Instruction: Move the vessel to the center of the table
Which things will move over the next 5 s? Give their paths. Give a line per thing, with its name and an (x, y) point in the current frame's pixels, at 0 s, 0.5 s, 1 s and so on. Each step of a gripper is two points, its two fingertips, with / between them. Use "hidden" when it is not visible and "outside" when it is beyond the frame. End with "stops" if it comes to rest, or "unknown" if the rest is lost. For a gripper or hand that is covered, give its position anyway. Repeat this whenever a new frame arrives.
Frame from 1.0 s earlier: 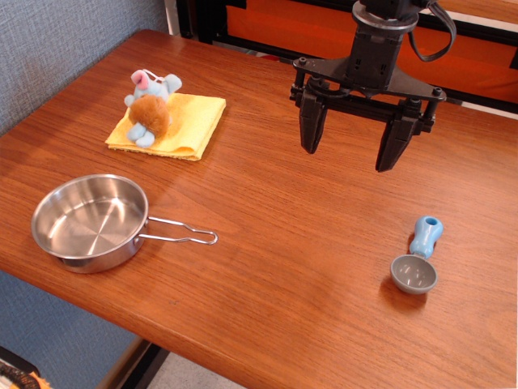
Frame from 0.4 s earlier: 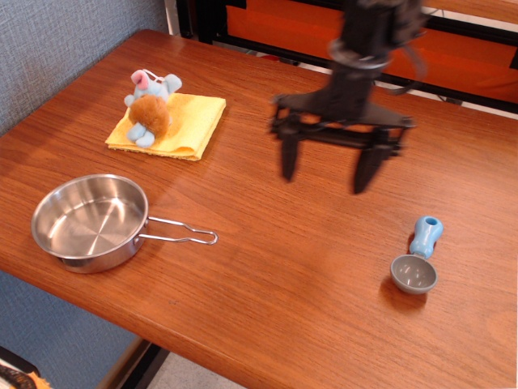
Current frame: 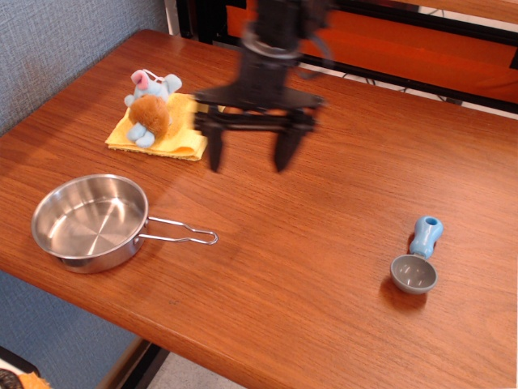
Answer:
steel pan with wire handle: (96, 224) (96, 224) (96, 224) (96, 224) (95, 223) (95, 222) (117, 199) (174, 186) (248, 185) (276, 185) (305, 186)
black robot gripper: (215, 170)/(280, 170) (152, 174)/(215, 164) (121, 190)/(181, 175) (123, 211)/(181, 192) (131, 228)/(176, 209) (139, 220)/(157, 212) (161, 205)/(174, 203) (212, 206)/(224, 208) (278, 217)/(286, 223) (300, 221)/(309, 228) (322, 225)/(332, 233)

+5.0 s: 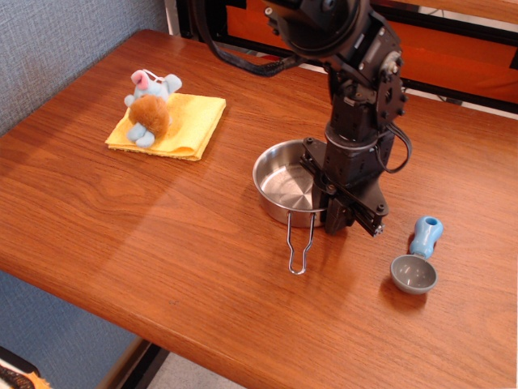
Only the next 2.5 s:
black robot gripper: (322, 225)/(332, 233) (306, 202)/(341, 232) (274, 158)/(325, 186) (218, 136)/(274, 159) (144, 115)/(210, 134) (84, 136)/(155, 150)

